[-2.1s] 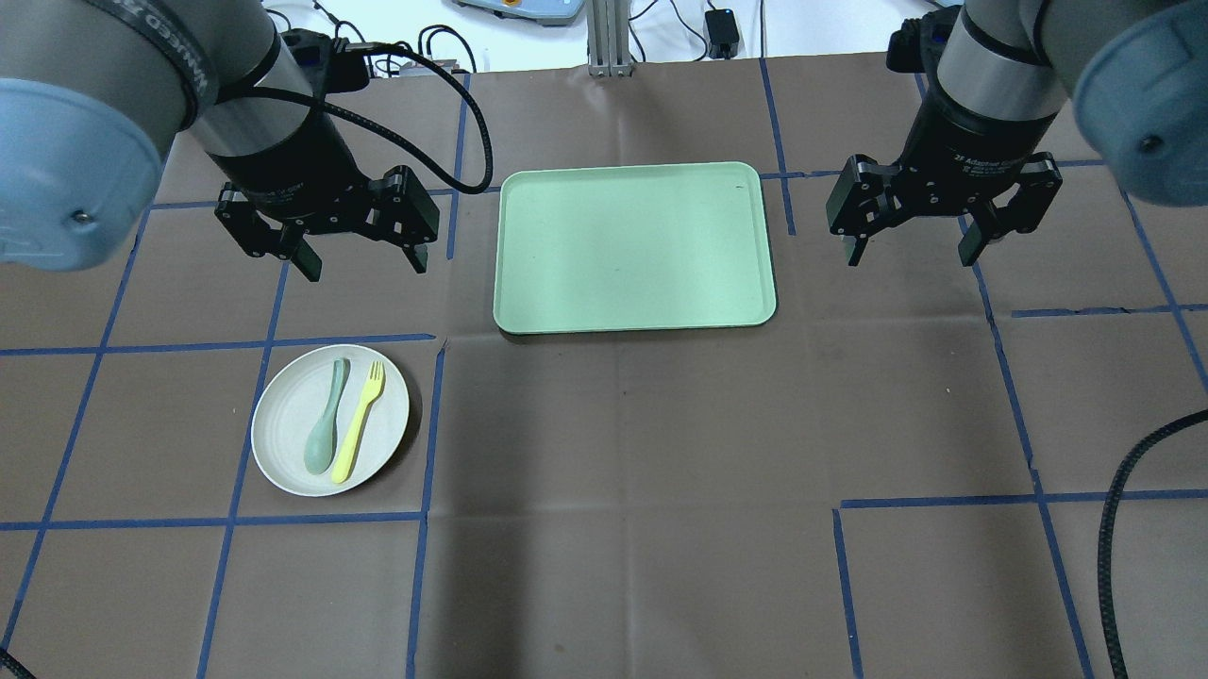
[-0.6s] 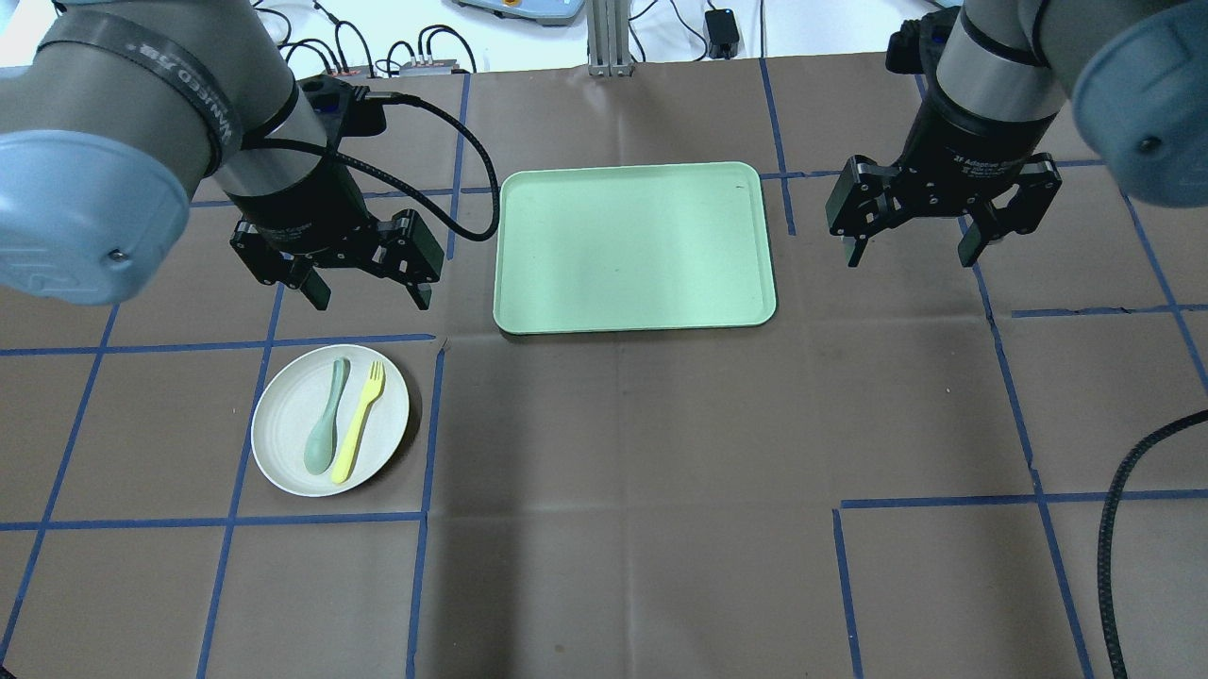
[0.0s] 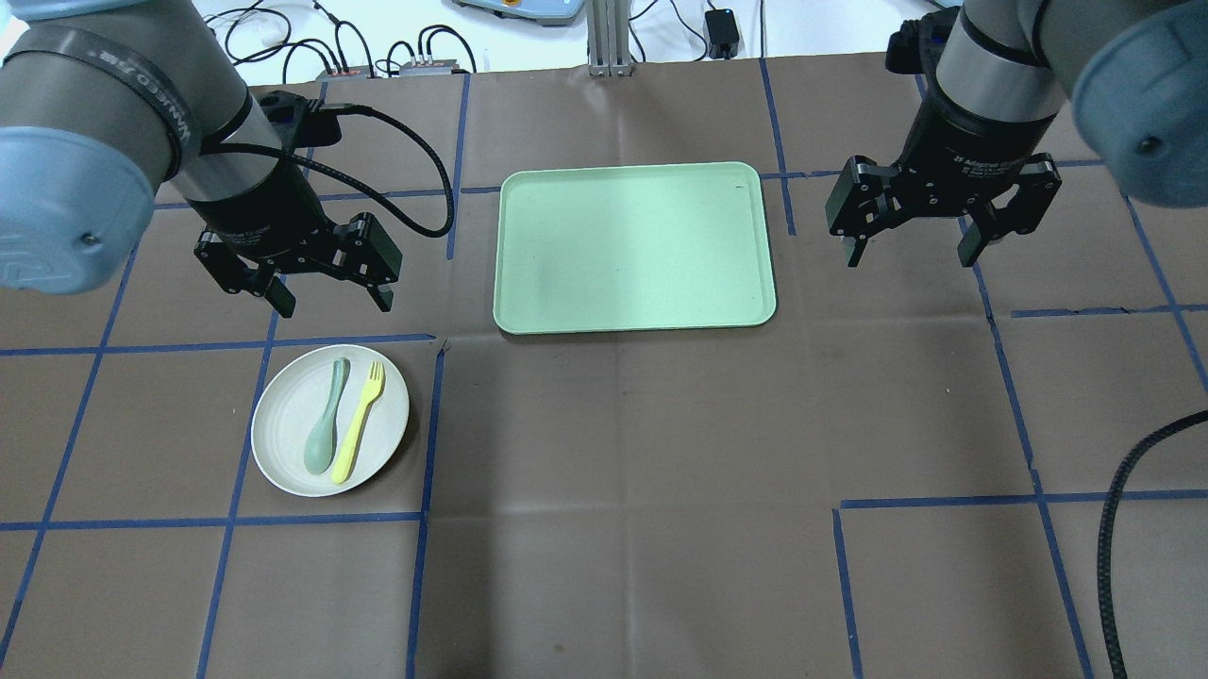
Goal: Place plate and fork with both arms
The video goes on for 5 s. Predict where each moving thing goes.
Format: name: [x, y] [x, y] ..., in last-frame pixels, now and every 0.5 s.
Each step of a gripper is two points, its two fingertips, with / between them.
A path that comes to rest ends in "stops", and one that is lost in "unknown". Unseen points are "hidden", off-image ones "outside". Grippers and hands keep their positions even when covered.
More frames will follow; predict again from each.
robot's left gripper: [294, 309]/[384, 303] [237, 300]/[320, 292] [219, 343]/[290, 337] [217, 378]/[275, 370] [210, 405]/[257, 396] [224, 429]/[268, 409] [234, 437]/[280, 417] [240, 438]/[281, 420] [244, 437]/[280, 420] [257, 431]/[274, 423] [265, 428]/[269, 426]

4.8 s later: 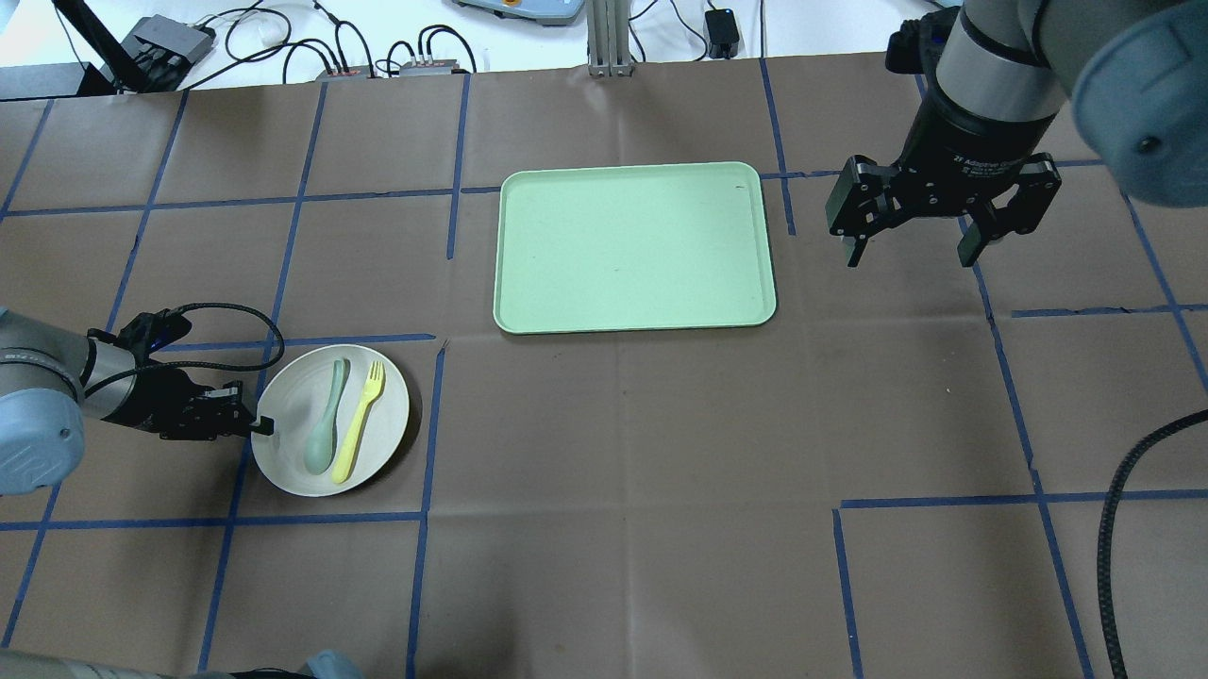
white round plate: [330, 419] [333, 408] [357, 374] [413, 319] [496, 270] [573, 236] [616, 215] [621, 221] stops
yellow plastic fork: [359, 421] [361, 409] [384, 374] [439, 322] [519, 274] [594, 241] [634, 221] [640, 226] stops
pale green spoon: [327, 421] [331, 410] [354, 376] [408, 323] [488, 276] [564, 240] [606, 219] stops
robot's left gripper: [264, 429]/[270, 426] [267, 424]/[269, 423] [289, 392]/[291, 391] [334, 337]/[336, 336] [423, 279]/[425, 278] [513, 237]/[515, 237] [545, 219]/[548, 219] [550, 223]/[554, 221] [535, 216]/[561, 208] [457, 202]/[526, 187] [352, 225]/[444, 217]
robot's right gripper: [856, 257]/[959, 257] [856, 257]/[959, 257] [855, 257]/[959, 257] [856, 257]/[959, 257] [855, 257]/[959, 257] [855, 256]/[959, 256] [856, 256]/[960, 257] [856, 257]/[960, 257] [860, 256]/[964, 254] [857, 250]/[961, 249] [833, 235]/[933, 237]

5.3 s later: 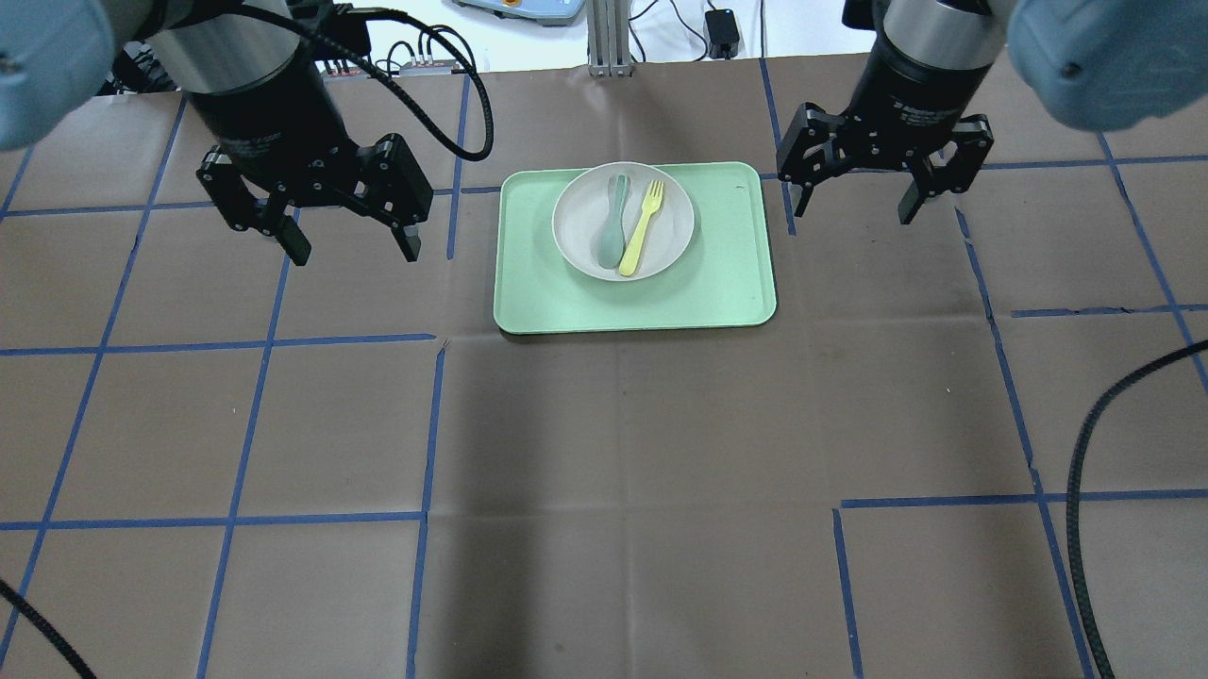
robot's left gripper: [309, 258]/[410, 253] [256, 284]/[367, 280] [273, 280]/[378, 278] [287, 285]/[388, 283] stops
robot's right gripper: [800, 207]/[896, 215] [693, 166]/[778, 174] [640, 188]/[713, 196] [623, 203]/[688, 213] [632, 208]/[683, 215] [635, 212]/[673, 217] [629, 217]/[659, 221] [630, 220]/[657, 223] [631, 227]/[658, 230] stops

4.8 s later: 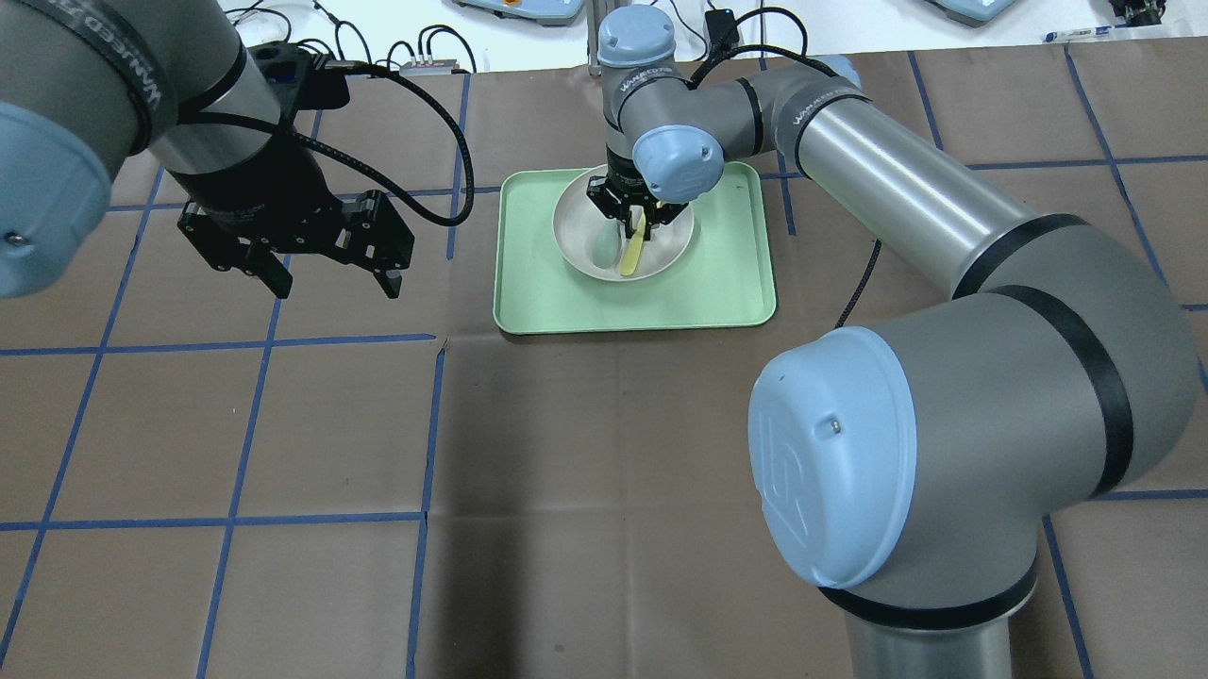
yellow plastic fork: [638, 228] [637, 228] [635, 219] [639, 207] [668, 206] [715, 212] [734, 225] [737, 237] stops
robot's right gripper: [633, 230]/[655, 232] [638, 232]/[649, 233] [635, 221]/[646, 222] [634, 208]/[645, 209] [665, 199]/[676, 201] [720, 208]/[732, 208] [732, 233]/[743, 233] [731, 237]/[743, 238] [719, 226]/[766, 228] [734, 205]/[805, 206] [810, 193]/[897, 193]

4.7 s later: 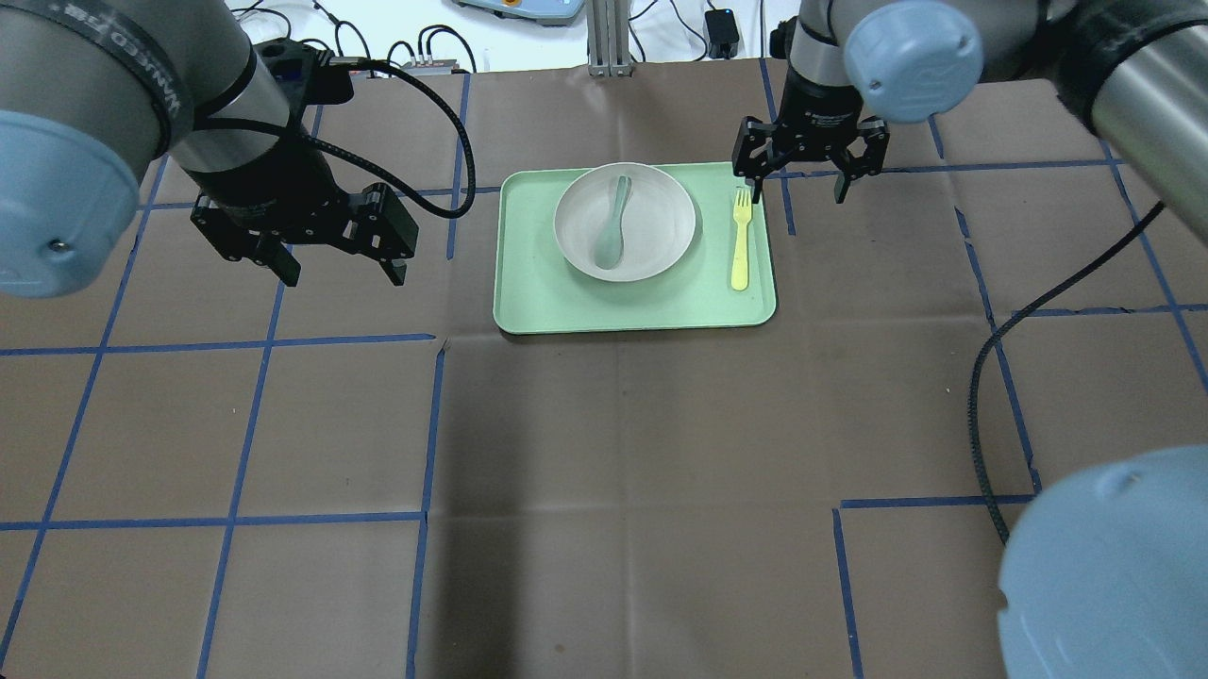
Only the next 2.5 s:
robot's right gripper: [760, 197]/[837, 197] [830, 204]/[923, 204] [879, 265]/[983, 268] [873, 283]/[978, 286] [862, 269]/[965, 272] [864, 265]/[968, 267]

